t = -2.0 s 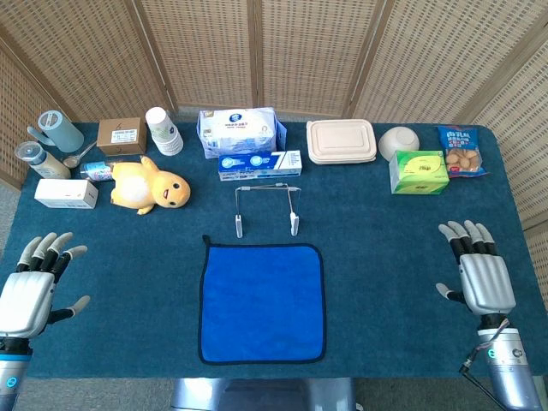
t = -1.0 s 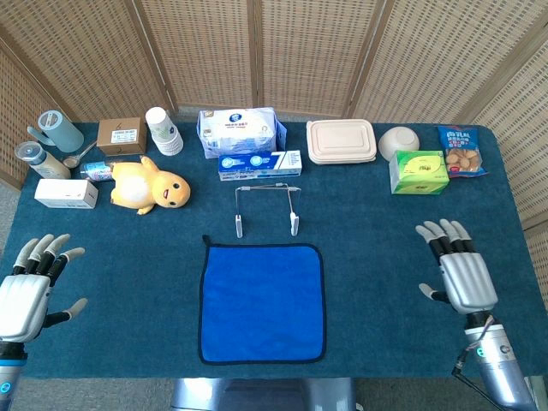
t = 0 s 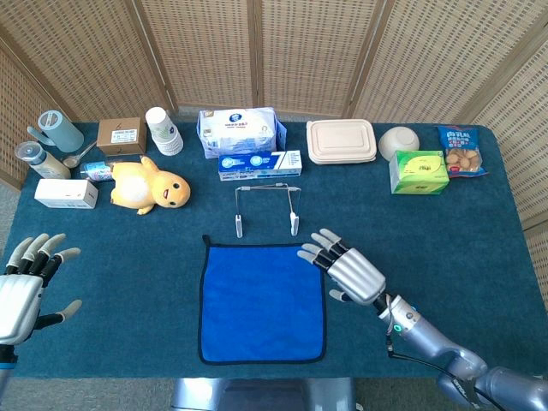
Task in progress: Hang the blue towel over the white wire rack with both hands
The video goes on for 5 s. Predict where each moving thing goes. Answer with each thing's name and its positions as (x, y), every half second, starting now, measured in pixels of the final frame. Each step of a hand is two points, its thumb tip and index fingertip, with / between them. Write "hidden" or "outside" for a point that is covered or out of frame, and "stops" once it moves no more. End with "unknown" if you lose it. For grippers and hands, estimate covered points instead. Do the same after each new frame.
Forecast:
left hand: (81, 301)/(80, 250) (82, 302)/(81, 251) (83, 304)/(82, 253) (86, 305)/(86, 255) (85, 306)/(85, 255) (82, 307)/(81, 255) (81, 307)/(80, 256) (78, 307)/(76, 256) (78, 308)/(77, 257) (89, 308)/(92, 261) (127, 309)/(141, 277)
right hand: (330, 292)/(298, 253) (321, 297)/(285, 265) (322, 302)/(284, 273) (326, 301)/(288, 272) (324, 301)/(286, 272) (318, 301)/(280, 272) (309, 300)/(270, 272) (301, 298)/(268, 275) (296, 296)/(278, 288) (293, 296)/(281, 293) (292, 295)/(280, 292)

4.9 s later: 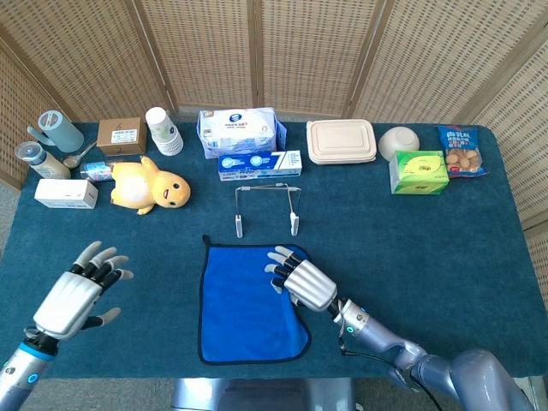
left hand: (119, 309)/(133, 276) (154, 310)/(171, 282) (174, 310)/(193, 284) (185, 308)/(207, 283) (191, 306)/(214, 280) (196, 305)/(218, 279) (201, 304)/(223, 280) (201, 304)/(224, 279) (206, 302)/(229, 278) (213, 299)/(235, 277) (220, 294)/(239, 278)
right hand: (291, 295)/(280, 292) (293, 295)/(282, 292) (292, 296)/(281, 294) (293, 297)/(282, 294) (294, 295)/(283, 293) (295, 295)/(284, 292) (297, 294)/(286, 292) (297, 294)/(287, 292) (299, 293)/(289, 292) stops

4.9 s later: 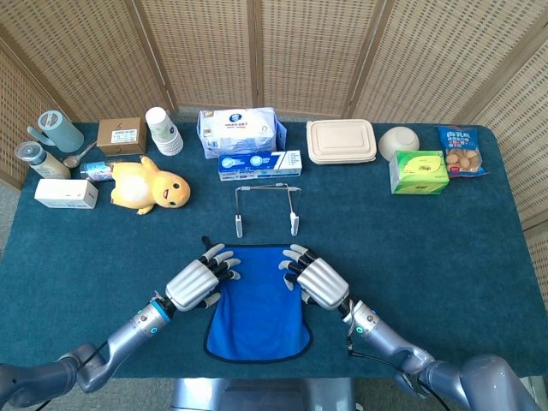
blue towel: (259, 304) (259, 304) (259, 304) (259, 304) (260, 303) (260, 303) (260, 303) (259, 301) (258, 293) (255, 278) (251, 255)
left hand: (219, 295)/(239, 277) (222, 292)/(240, 278) (223, 290)/(238, 279) (221, 292)/(242, 270) (222, 293)/(244, 274) (223, 292)/(242, 279) (222, 290)/(234, 285) (218, 288)/(226, 286) (211, 283)/(220, 280) (200, 272)/(211, 267) (187, 248)/(199, 242)
right hand: (302, 292)/(291, 289) (302, 291)/(292, 288) (303, 290)/(293, 287) (303, 290)/(293, 287) (304, 289)/(293, 286) (305, 288)/(294, 284) (305, 288)/(294, 285) (302, 288)/(291, 285) (301, 281)/(289, 277) (306, 268)/(293, 260) (310, 245)/(298, 234)

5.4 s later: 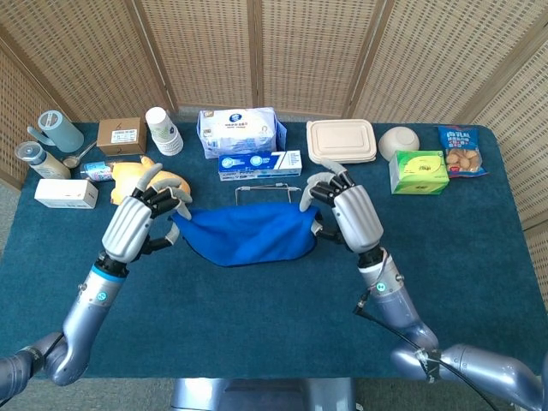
blue towel: (247, 233) (249, 212) (254, 193) (256, 181) (261, 183) (263, 186) (259, 186) (259, 186) (261, 187) (264, 187) (267, 187)
left hand: (176, 224)/(189, 218) (181, 200)/(193, 193) (190, 182)/(204, 176) (196, 166)/(209, 160) (205, 172)/(216, 166) (207, 174)/(219, 169) (203, 174)/(215, 169) (202, 175)/(213, 171) (204, 176)/(216, 172) (208, 176)/(219, 172) (210, 178)/(222, 174)
right hand: (313, 223)/(302, 210) (313, 200)/(302, 186) (314, 178)/(305, 164) (313, 168)/(303, 155) (313, 170)/(305, 157) (313, 171)/(305, 159) (311, 172)/(302, 161) (310, 173)/(301, 162) (312, 173)/(303, 161) (315, 172)/(306, 160) (318, 172)/(309, 160)

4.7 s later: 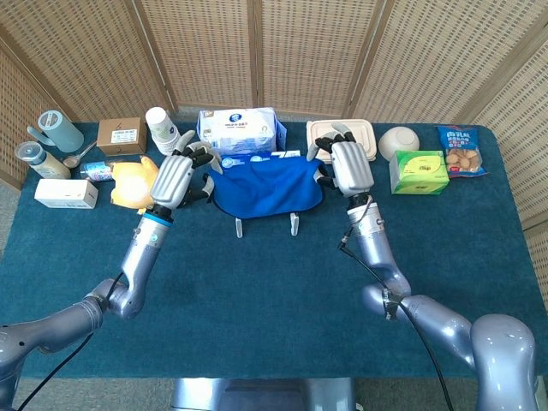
blue towel: (266, 187) (268, 188) (269, 190) (266, 197) (263, 200) (258, 204) stops
left hand: (210, 177)/(222, 173) (211, 178)/(223, 174) (211, 182)/(224, 177) (207, 185)/(220, 149) (200, 188)/(213, 144) (195, 193)/(209, 148) (190, 197)/(205, 154) (186, 200)/(197, 155) (164, 205)/(166, 154) (116, 243)/(109, 192) (83, 281)/(78, 236)
right hand: (317, 171)/(308, 159) (319, 172)/(310, 161) (321, 174)/(313, 164) (324, 184)/(313, 163) (326, 188)/(314, 164) (326, 188)/(316, 163) (331, 187)/(320, 161) (338, 187)/(327, 159) (349, 189)/(342, 159) (382, 218)/(381, 189) (419, 251)/(420, 223)

